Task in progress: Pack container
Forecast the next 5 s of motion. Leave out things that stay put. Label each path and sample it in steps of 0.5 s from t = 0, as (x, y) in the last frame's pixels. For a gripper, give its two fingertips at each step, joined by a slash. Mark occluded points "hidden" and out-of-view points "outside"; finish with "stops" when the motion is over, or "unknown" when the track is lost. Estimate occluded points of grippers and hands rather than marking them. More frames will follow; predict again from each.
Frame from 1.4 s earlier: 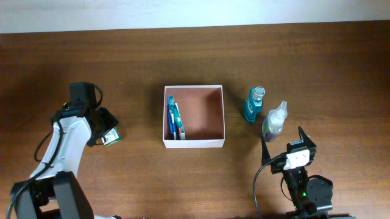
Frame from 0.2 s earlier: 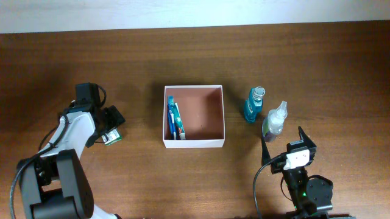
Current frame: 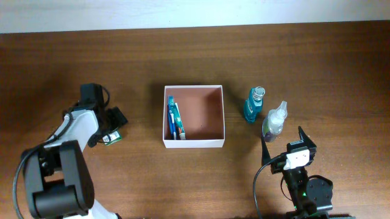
green and white soap packet: (110, 135) (115, 130) (120, 125) (141, 121) (179, 120) (181, 124) (181, 127) (181, 127) (185, 126) (191, 125) (194, 125)
robot's left gripper: (98, 139)/(120, 123) (105, 136)/(115, 129) (106, 136)/(117, 129) (136, 112)/(148, 106) (175, 112)/(188, 112) (175, 118)/(188, 116) (173, 124)/(186, 123) (172, 126)/(185, 124) (171, 126)/(186, 125) (178, 112)/(178, 112) (159, 114)/(159, 114)

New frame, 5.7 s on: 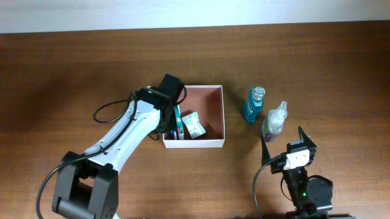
robot's left gripper: (159, 128)/(159, 128) (165, 130)/(165, 130) (151, 120)/(151, 120) (157, 101)/(157, 101) (162, 100)/(162, 100) (165, 99)/(165, 99) (160, 99)/(160, 99) (126, 90)/(126, 90) (117, 142)/(117, 142) (110, 158)/(121, 154) (102, 163)/(128, 149)

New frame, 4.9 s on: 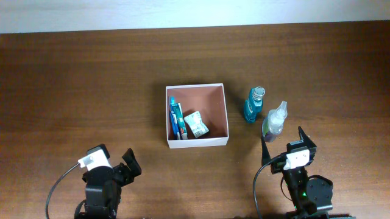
robot's left gripper: (104, 163)/(131, 150) (108, 145)/(138, 140) (112, 139)/(143, 138) (112, 140)/(143, 139) (112, 142)/(143, 141) (110, 142)/(141, 142) (112, 138)/(143, 140) (112, 137)/(144, 140) (89, 141)/(122, 135) (114, 133)/(148, 141) (119, 136)/(151, 145)

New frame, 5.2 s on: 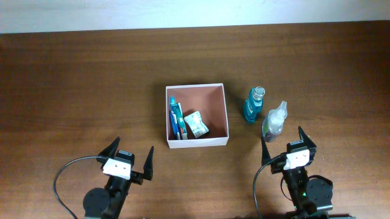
robot's right gripper: (263, 138)/(295, 129) (263, 138)/(295, 129) (262, 135)/(295, 125) (273, 125)/(309, 115) (270, 85)/(305, 81) (274, 95)/(309, 96) (275, 105)/(298, 109) (271, 110)/(291, 115) (272, 112)/(285, 115) (274, 114)/(282, 116) (275, 118)/(284, 120)

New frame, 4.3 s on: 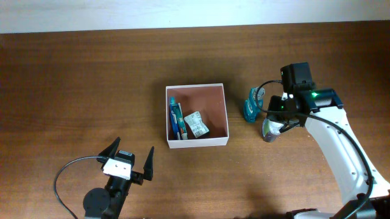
clear pump bottle with purple liquid: (274, 122) (277, 122) (279, 122) (270, 116) (242, 116) (227, 111) (220, 108) (216, 103) (216, 99) stops
robot's right gripper: (274, 114)/(282, 116) (275, 117)/(283, 119) (278, 116)/(287, 118) (267, 104)/(276, 105) (241, 102)/(250, 102) (217, 93)/(226, 92) (208, 88)/(215, 87) (210, 80)/(217, 79) (206, 79)/(213, 79) (213, 77)/(220, 77) (212, 77)/(223, 77)

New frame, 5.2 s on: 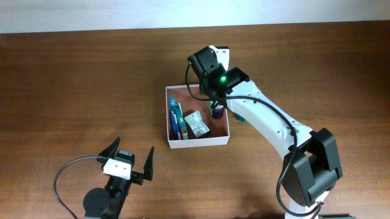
robot's right gripper: (213, 79)/(224, 78) (217, 64)/(252, 65) (266, 75)/(288, 82) (251, 86)/(271, 91) (244, 91)/(261, 95) (245, 92)/(260, 96) (244, 94)/(259, 98) (246, 94)/(256, 97) (249, 95)/(255, 97) (256, 98)/(262, 100) (242, 103)/(249, 103)

